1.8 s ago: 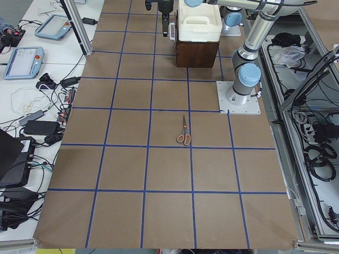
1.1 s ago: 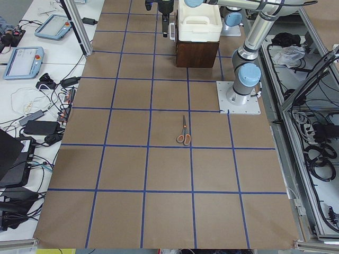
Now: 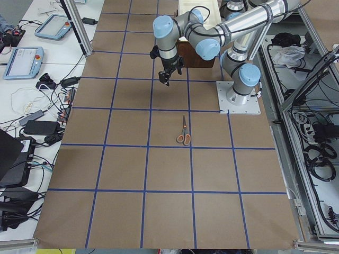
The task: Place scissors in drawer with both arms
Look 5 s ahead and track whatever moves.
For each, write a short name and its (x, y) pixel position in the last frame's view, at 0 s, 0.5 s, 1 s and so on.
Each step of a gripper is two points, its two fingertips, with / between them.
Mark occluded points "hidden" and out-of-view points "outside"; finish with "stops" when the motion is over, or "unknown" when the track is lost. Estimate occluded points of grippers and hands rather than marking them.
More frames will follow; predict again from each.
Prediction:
robot's left gripper: (169, 86)/(180, 75) (175, 108)/(188, 99) (179, 117)/(193, 110) (179, 124)/(194, 119) (181, 129)/(196, 127) (181, 131)/(196, 130) (180, 131)/(195, 131) (176, 131)/(191, 132) stops
robot's right gripper: outside (154, 10)/(165, 5) (154, 20)/(166, 15) (155, 28)/(166, 23) (157, 33)/(168, 27) (159, 35)/(170, 28) (160, 36)/(171, 29) (161, 36)/(172, 29) (161, 37)/(172, 30) stops

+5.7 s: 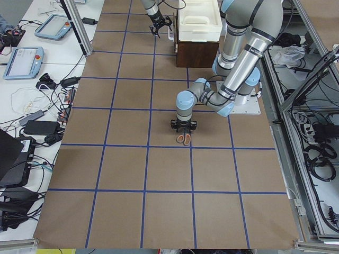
orange-handled scissors: (184, 133) (184, 134) (183, 134) (181, 134) (178, 133) (164, 114) (149, 92) (147, 67) (150, 59) (154, 55) (157, 51)
wooden drawer with white handle: (185, 34) (184, 34) (183, 34) (181, 34) (180, 34) (178, 34) (177, 34) (175, 34) (173, 34) (171, 34) (169, 34)
robot's left gripper: (178, 131)/(189, 131) (179, 131)/(189, 132) (180, 132)/(188, 132) (181, 132)/(186, 133) (177, 132)/(182, 132) (162, 119)/(168, 119) (146, 91)/(153, 90) (144, 67)/(150, 66) (146, 55)/(152, 54) (151, 51)/(156, 50) (154, 51)/(160, 49)
robot's right gripper: (160, 38)/(171, 32) (158, 38)/(169, 32) (157, 38)/(168, 32) (156, 38)/(166, 32) (154, 38)/(165, 32) (153, 38)/(164, 32) (151, 37)/(162, 32) (149, 36)/(160, 31) (147, 37)/(158, 32) (146, 37)/(157, 32) (145, 36)/(155, 31)

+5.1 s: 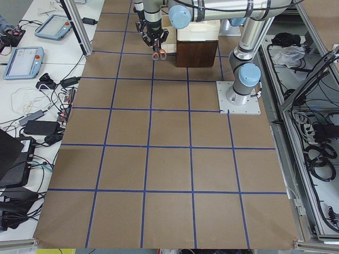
orange-handled scissors: (158, 50) (158, 50) (158, 50) (158, 50) (158, 50) (159, 48) (159, 42) (160, 36) (160, 31) (163, 30) (164, 29)
robot's left gripper: (154, 51)/(160, 49) (155, 51)/(160, 49) (155, 51)/(160, 49) (155, 51)/(160, 49) (155, 51)/(160, 50) (155, 51)/(160, 50) (155, 51)/(160, 50) (155, 40)/(160, 39) (158, 31)/(163, 30) (163, 29)/(167, 28) (163, 30)/(168, 29)
robot's right gripper: (144, 36)/(155, 31) (142, 37)/(153, 32) (140, 36)/(151, 31) (139, 35)/(150, 30) (138, 35)/(148, 30) (136, 30)/(148, 25) (140, 10)/(147, 4) outside outside stops

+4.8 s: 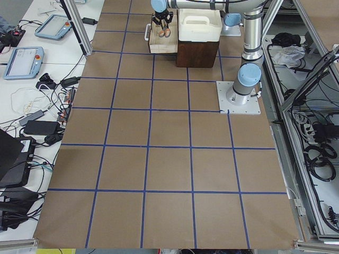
orange-handled scissors: (164, 29) (165, 30) (166, 31) (167, 35) stops
robot's left gripper: (163, 29)/(168, 28) (164, 31)/(168, 30) (165, 32)/(170, 31) (166, 32)/(171, 31) (163, 28)/(174, 25) (157, 18)/(170, 16) (146, 16)/(160, 12) (147, 34)/(154, 24) (164, 41)/(163, 30) (166, 39)/(163, 28) (165, 37)/(162, 27)

